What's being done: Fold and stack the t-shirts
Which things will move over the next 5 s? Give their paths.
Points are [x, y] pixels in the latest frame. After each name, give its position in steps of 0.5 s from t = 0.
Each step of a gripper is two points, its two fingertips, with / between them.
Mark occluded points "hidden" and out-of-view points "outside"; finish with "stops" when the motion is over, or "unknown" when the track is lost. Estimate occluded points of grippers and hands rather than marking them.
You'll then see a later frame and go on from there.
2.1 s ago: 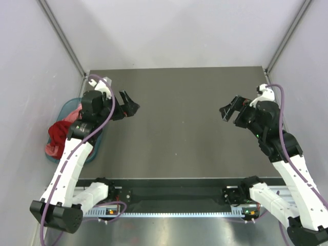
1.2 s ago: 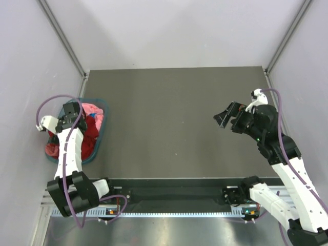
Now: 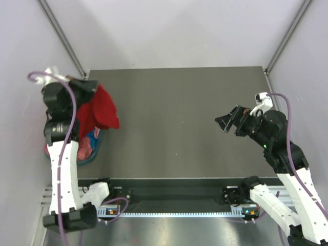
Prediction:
red t-shirt: [90, 114] [193, 118] [206, 136] [209, 140] [209, 140] [204, 107] [201, 121] [199, 137] stops
robot's left gripper: [98, 80]/[98, 80] [188, 82]/[188, 82] [153, 138]/[164, 136] [165, 142]/[177, 141] [178, 142]/[178, 142] [177, 98]/[177, 98] [174, 158]/[175, 157] [161, 116]/[171, 113] [163, 113]/[172, 111] [167, 117]/[176, 115] [169, 118]/[177, 116]
robot's right gripper: [217, 117]/[233, 120] [220, 120]/[236, 122] [223, 120]/[239, 124] [231, 128]/[242, 134] [229, 138]/[235, 143] [232, 76]/[232, 76] [229, 128]/[232, 129] [236, 115]/[241, 118] [233, 107]/[237, 109] [234, 103]/[236, 104] [233, 104]/[236, 106]

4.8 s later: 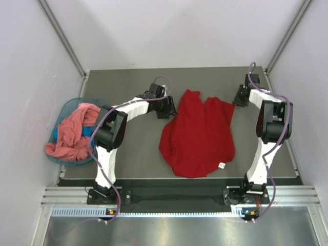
red t-shirt: [199, 137] [200, 136] [201, 134] [198, 138] [194, 142] [194, 142] [193, 140] [189, 136] [188, 140] [188, 144] [188, 144]
robot's left gripper: [170, 118]/[178, 115] [165, 120]/[174, 119] [166, 126]/[166, 126] [150, 133]/[150, 133] [146, 116]/[156, 114] [170, 114]/[178, 112] [165, 102]/[165, 102] [176, 128]/[180, 127] [156, 118]/[164, 116] [161, 129]/[169, 130] [167, 121]/[167, 121]
robot's right gripper: [233, 103]/[236, 105] [235, 106]/[235, 106] [245, 95]/[245, 95] [253, 107]/[253, 107] [246, 108]/[246, 108] [243, 107]/[243, 107] [242, 96]/[242, 96] [250, 108]/[250, 108] [250, 114]/[250, 114] [247, 113]/[247, 113] [248, 111]/[248, 111]

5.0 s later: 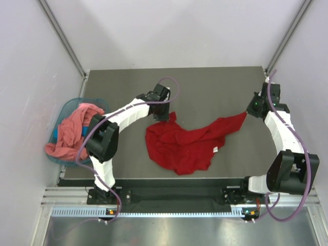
red t-shirt: [188, 144] [198, 126] [196, 136] [196, 136] [196, 135] [196, 133] [196, 133] [196, 133] [196, 133] [196, 133] [197, 129]
robot's left gripper: [167, 121]/[167, 121] [134, 101]/[134, 101] [129, 117]/[136, 114] [139, 126]/[145, 124] [145, 113]/[145, 113] [140, 107]/[146, 105] [139, 111]/[145, 109] [145, 108]/[150, 103] [144, 111]/[148, 106] [144, 109]/[146, 106] [145, 106]/[145, 106]
robot's right gripper: [248, 111]/[248, 111] [271, 94]/[271, 94] [262, 110]/[262, 110] [261, 108]/[261, 108] [262, 106]/[262, 106] [262, 104]/[262, 104] [261, 103]/[261, 103] stops

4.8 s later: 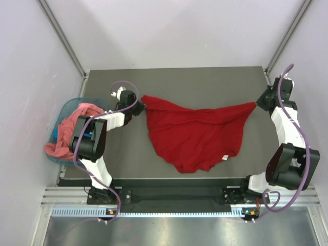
red t-shirt: [196, 133] [198, 122] [202, 120] [206, 119] [200, 87] [220, 76] [225, 142] [213, 130] [201, 115] [192, 106] [190, 111]
robot's left gripper: [145, 106]/[145, 106] [137, 80]/[137, 80] [105, 62]/[105, 62] [115, 68]/[115, 68] [127, 44]/[127, 44] [102, 48]/[102, 48] [113, 79]/[113, 79] [137, 76]/[137, 76] [137, 70]/[137, 70] [136, 67]/[136, 67] [137, 80]/[137, 80]
robot's right gripper: [259, 103]/[259, 103] [267, 81]/[267, 81] [297, 58]/[297, 58] [301, 53]/[301, 53] [287, 23]/[287, 23] outside outside [271, 50]/[271, 50] [239, 57]/[239, 57] [240, 54]/[240, 54] [245, 78]/[245, 78]

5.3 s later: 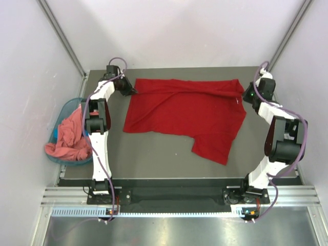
red t-shirt: [190, 113] [190, 113] [190, 113] [190, 113] [190, 113] [190, 113] [192, 114] [196, 117] stops
robot's left gripper: [137, 93]/[137, 93] [130, 89]/[136, 86] [131, 115]/[139, 113] [128, 123]/[135, 120] [126, 128]/[133, 125] [125, 128]/[133, 125] [129, 129]/[129, 129] [129, 123]/[135, 120] [137, 114]/[141, 112] [137, 116]/[141, 114] [141, 115]/[141, 115]
robot's right gripper: [243, 95]/[243, 95] [243, 107]/[248, 111] [237, 136]/[242, 140] [236, 139]/[237, 140] [246, 139]/[246, 139] [234, 135]/[237, 138] [241, 139]/[241, 139] [250, 139]/[250, 139] [250, 138]/[250, 138] stops

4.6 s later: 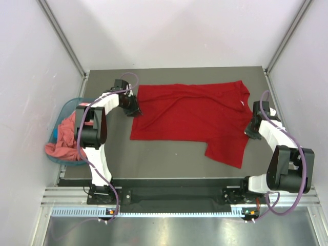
robot's left gripper: [138, 116]/[142, 114] [140, 114]/[140, 114] [137, 116]/[140, 114] [138, 115]/[139, 115] [138, 115]/[140, 115] [140, 114]/[140, 114] [135, 111]/[135, 111] [140, 115]/[143, 114] [140, 114]/[143, 113] [141, 111]/[141, 111] [138, 108]/[138, 108]

